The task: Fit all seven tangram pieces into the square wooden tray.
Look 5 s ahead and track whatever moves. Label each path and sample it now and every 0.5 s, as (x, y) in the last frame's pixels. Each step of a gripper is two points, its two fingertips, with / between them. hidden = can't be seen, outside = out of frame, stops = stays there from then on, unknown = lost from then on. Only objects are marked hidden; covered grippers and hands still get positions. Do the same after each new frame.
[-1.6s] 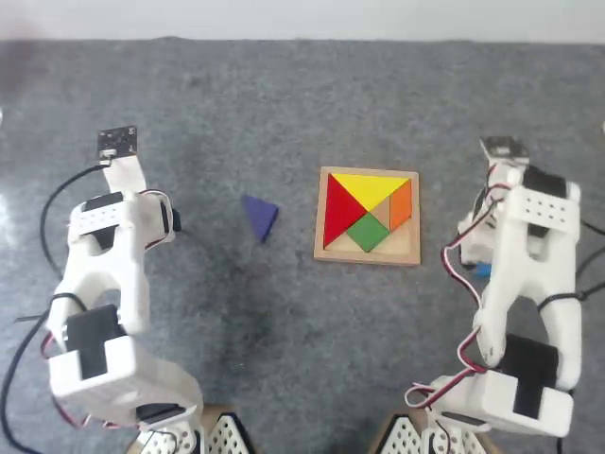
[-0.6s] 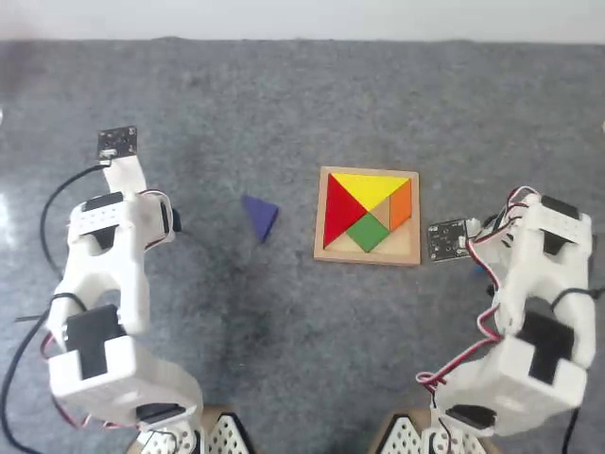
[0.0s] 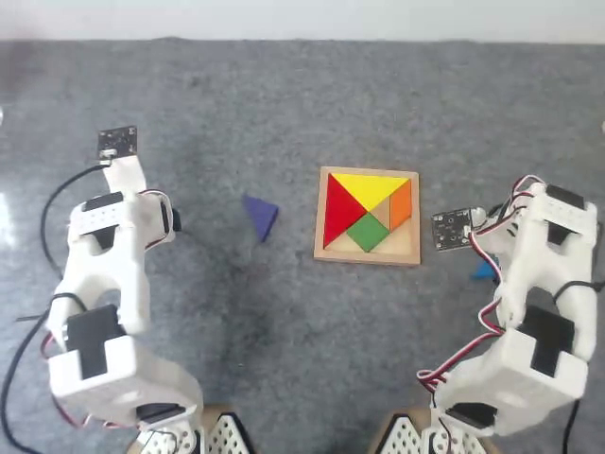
small blue triangle: (490, 269) (483, 269) (477, 270) (471, 270) (467, 271) (461, 271) (462, 274) (457, 248) (421, 242) (377, 244) (342, 245)
right gripper: (504, 245)/(501, 277) (498, 246)/(496, 278) (491, 247)/(492, 278) (485, 248)/(487, 279) (475, 250)/(479, 281) (466, 253)/(472, 282) (462, 260)/(467, 286) (460, 235)/(462, 259) (423, 229)/(426, 252) (378, 231)/(381, 253) (341, 233)/(346, 253)

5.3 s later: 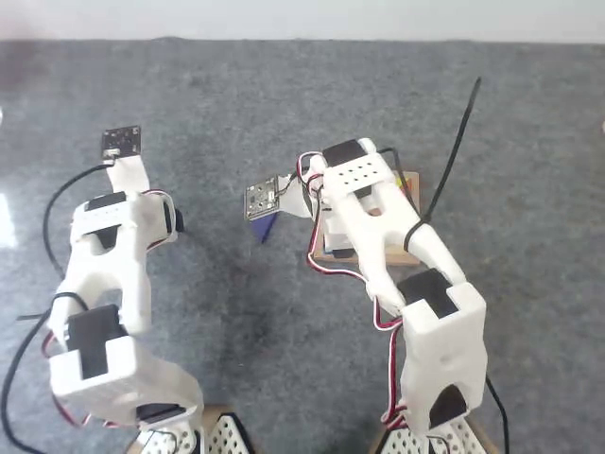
left gripper: (160, 230)/(183, 227) (160, 230)/(183, 227) (160, 230)/(183, 227) (165, 210)/(192, 207) (220, 205)/(255, 205) (237, 204)/(278, 204) (181, 209)/(223, 205) (108, 241)/(152, 229) (78, 253)/(124, 239) stops
right gripper: (341, 233)/(346, 253) (338, 227)/(344, 250) (336, 198)/(335, 222) (375, 171)/(361, 185) (438, 212)/(416, 220) (466, 253)/(442, 261) (422, 239)/(398, 249) (318, 211)/(295, 225) (270, 201)/(245, 219) (266, 204)/(244, 219) (271, 197)/(252, 212)

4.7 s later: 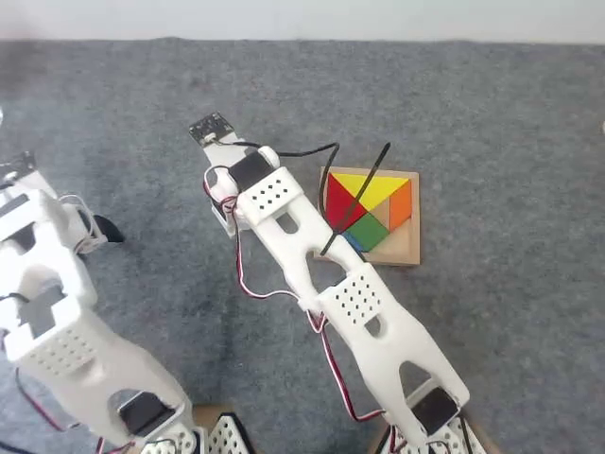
purple triangle: hidden hidden hidden hidden (389, 229) (391, 234) (392, 239) (389, 244) (390, 244) (395, 242) (396, 241)
left gripper: (78, 253)/(124, 239) (78, 253)/(124, 239) (78, 253)/(124, 239) (78, 253)/(124, 239) (78, 253)/(124, 239) (78, 253)/(124, 239) (78, 253)/(124, 239) (78, 253)/(124, 239) (78, 253)/(124, 239) (78, 253)/(124, 239) (70, 245)/(114, 230)
right gripper: (266, 204)/(246, 218) (275, 193)/(257, 208) (285, 182)/(268, 199) (371, 203)/(353, 214) (402, 227)/(378, 219) (403, 233)/(380, 224) (404, 239)/(381, 228) (401, 238)/(376, 227) (387, 233)/(363, 224) (383, 233)/(360, 225) (406, 224)/(382, 217)

